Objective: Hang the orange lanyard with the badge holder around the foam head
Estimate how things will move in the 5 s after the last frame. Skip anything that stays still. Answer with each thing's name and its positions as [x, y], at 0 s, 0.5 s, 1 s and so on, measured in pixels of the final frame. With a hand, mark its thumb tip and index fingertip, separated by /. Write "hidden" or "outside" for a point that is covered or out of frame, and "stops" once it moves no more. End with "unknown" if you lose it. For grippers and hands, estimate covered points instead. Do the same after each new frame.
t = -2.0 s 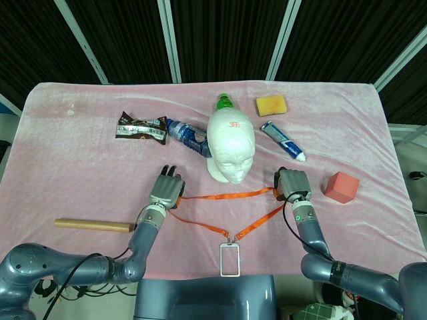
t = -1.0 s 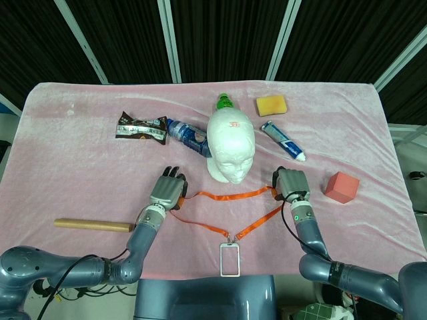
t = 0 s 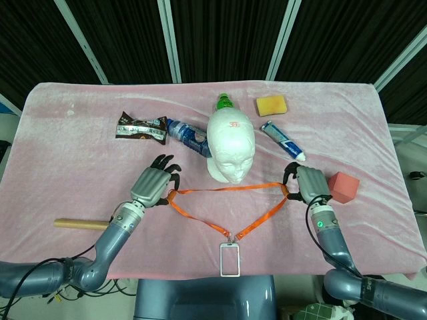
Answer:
orange lanyard with badge holder: [230, 220] [235, 210] [243, 186] [239, 167] [235, 157] [232, 148] [229, 140] [227, 137] [223, 137] [220, 139] [222, 151]
left robot hand: [175, 191]/[176, 189] [177, 182]/[178, 180] [186, 165]/[188, 163] [185, 147]/[185, 145] [186, 131]/[187, 128] [185, 120]/[185, 118] [178, 112]/[179, 110] [174, 108]/[175, 107] [171, 106]/[171, 105] [164, 108]/[164, 106] [171, 129]/[165, 99]
right robot hand: [283, 185]/[284, 183] [295, 169]/[298, 167] [294, 147]/[296, 145] [285, 132]/[287, 130] [276, 115]/[279, 113] [276, 100]/[278, 98] [275, 90]/[278, 89] [271, 87]/[273, 86] [265, 89]/[267, 88] [266, 91]/[268, 90] [262, 108]/[264, 93]

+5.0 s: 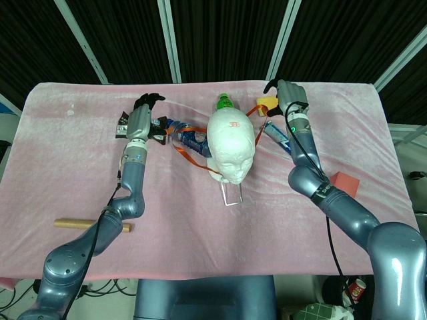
orange lanyard with badge holder: [222, 151] [225, 158] [225, 158] [225, 158] [225, 158] [225, 158] [225, 158] [225, 158] [224, 165] [226, 172] [227, 174]
left robot hand: [171, 129]/[165, 99] [171, 131]/[165, 91] [139, 152]/[133, 110] [77, 203]/[73, 162] [64, 225]/[57, 186] [65, 223]/[57, 185] [62, 220]/[52, 182] [61, 218]/[49, 181] stops
right robot hand: [262, 108]/[264, 93] [289, 117]/[299, 78] [328, 146]/[334, 115] [334, 197]/[325, 185] [279, 221]/[268, 217] [253, 207]/[241, 197] [242, 208]/[232, 202] [236, 209]/[229, 204] [234, 214]/[230, 217] [243, 225]/[238, 230] [253, 233]/[246, 198]

